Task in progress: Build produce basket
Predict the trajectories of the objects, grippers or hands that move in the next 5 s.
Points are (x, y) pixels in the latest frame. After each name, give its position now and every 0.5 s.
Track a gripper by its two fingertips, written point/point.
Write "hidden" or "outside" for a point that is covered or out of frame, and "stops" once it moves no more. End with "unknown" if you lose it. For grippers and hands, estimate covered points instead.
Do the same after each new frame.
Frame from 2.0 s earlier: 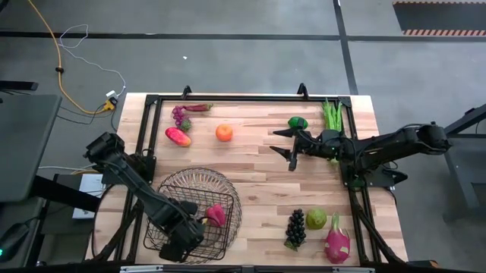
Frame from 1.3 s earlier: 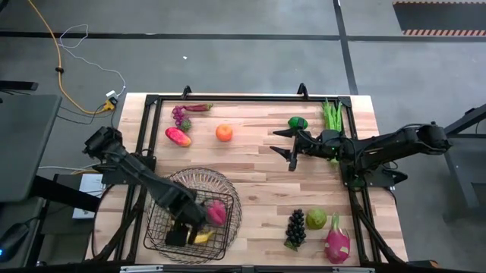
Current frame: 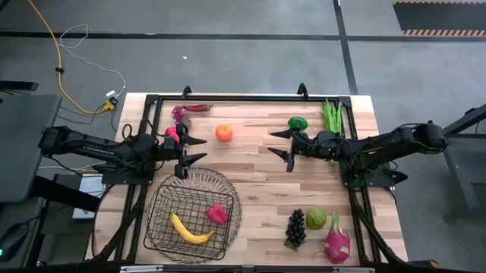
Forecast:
green avocado: (298, 124) (298, 124) hidden (298, 124) (298, 124) hidden hidden (291, 106) (294, 106) stops
robot's right gripper: (267, 148)/(270, 135) (267, 147)/(270, 134) (281, 124)/(291, 118) (294, 124)/(301, 115) (300, 127)/(303, 117) (298, 121)/(301, 113) (301, 119)/(303, 116) (291, 113)/(292, 112) (293, 106)/(306, 101) (290, 102)/(304, 103) (295, 103)/(308, 108)

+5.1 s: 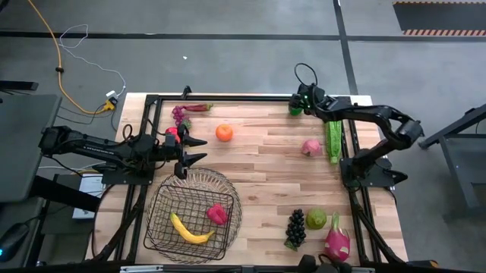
green avocado: (296, 107) (295, 105) hidden (264, 139) (258, 143) (255, 147) (255, 149) (250, 154) (242, 160) (239, 166) (239, 168)
robot's left gripper: (207, 143)/(207, 153) (207, 141)/(207, 152) (207, 141)/(208, 152) (207, 141)/(207, 152) (210, 142)/(210, 152) (215, 145)/(215, 155) (230, 156)/(228, 172) (233, 149)/(234, 167) (234, 152)/(234, 170) (237, 157)/(235, 175) (239, 157)/(237, 176)
robot's right gripper: (294, 103)/(307, 108) (288, 103)/(301, 109) (290, 101)/(301, 105) (265, 124)/(274, 117) (254, 152)/(257, 138) (252, 154)/(254, 139) (252, 157)/(254, 142) (252, 162)/(252, 147) (238, 166)/(238, 151) (237, 174)/(236, 158) (237, 176)/(236, 160)

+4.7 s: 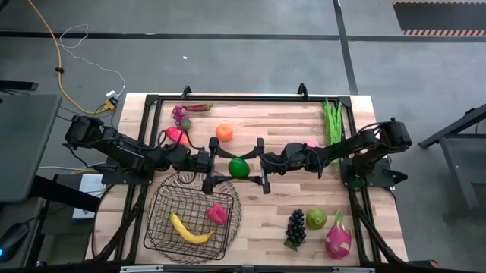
green avocado: (239, 168) (239, 168) (240, 167) (240, 164) (240, 161) (228, 158) (213, 155) (202, 155) (203, 155) (203, 156) (204, 195)
robot's left gripper: (239, 157)/(237, 175) (239, 158)/(237, 175) (239, 158)/(237, 172) (239, 157)/(238, 172) (239, 155)/(239, 169) (227, 148)/(228, 163) (204, 150)/(202, 164) (200, 148)/(199, 163) (201, 147)/(200, 162) (202, 150)/(200, 164) (206, 187)/(199, 203)
robot's right gripper: (238, 176)/(236, 160) (237, 176)/(236, 160) (237, 175)/(236, 157) (237, 173)/(236, 156) (236, 172)/(237, 150) (242, 170)/(244, 147) (255, 167)/(256, 145) (275, 163)/(272, 141) stops

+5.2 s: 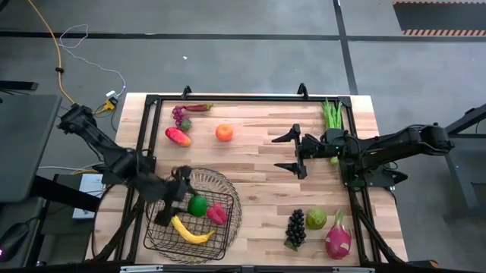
green avocado: (197, 206) (194, 214) (196, 219) (197, 221) (199, 223) stops
robot's left gripper: (199, 198)/(193, 213) (197, 207)/(192, 221) (199, 210)/(195, 223) (199, 210)/(195, 223) (199, 214)/(194, 229) (201, 212)/(196, 229) (199, 207)/(193, 223) (206, 168)/(203, 186) (215, 146)/(215, 163) (213, 143)/(213, 159) (213, 143)/(213, 159)

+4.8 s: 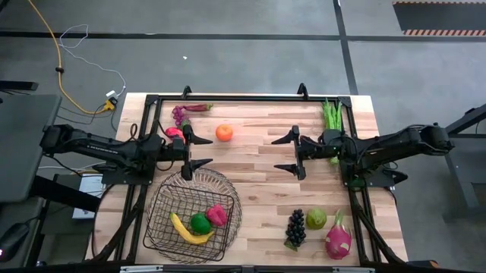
red mango: (178, 136) (178, 136) (178, 136) (178, 136) (178, 136) (178, 136) (179, 137) (182, 139) (185, 140) (187, 144) (188, 145)
robot's left gripper: (213, 143)/(213, 159) (213, 143)/(213, 159) (213, 141)/(214, 157) (188, 122)/(199, 128) (171, 129)/(184, 131) (172, 132)/(185, 133) (174, 134)/(187, 138) (185, 135)/(196, 144) (182, 136)/(195, 142) (180, 138)/(193, 140) (177, 141)/(191, 142)

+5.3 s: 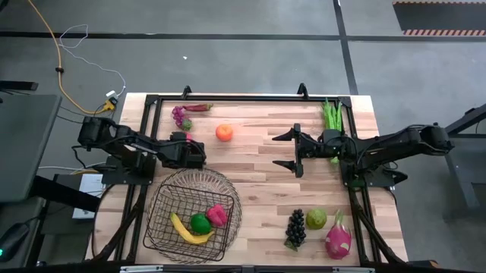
red mango: (188, 144) (188, 144) (191, 137) (202, 136) (215, 152) (215, 152) (215, 152) (215, 153) (209, 164) (195, 191) (187, 209)
robot's left gripper: (178, 141)/(191, 142) (178, 141)/(191, 142) (184, 134)/(196, 137) (203, 124)/(211, 136) (217, 147)/(218, 161) (216, 145)/(218, 159) (216, 144)/(218, 159) (216, 144)/(218, 159) (217, 156)/(217, 172) (203, 183)/(200, 200) (192, 204)/(188, 219)

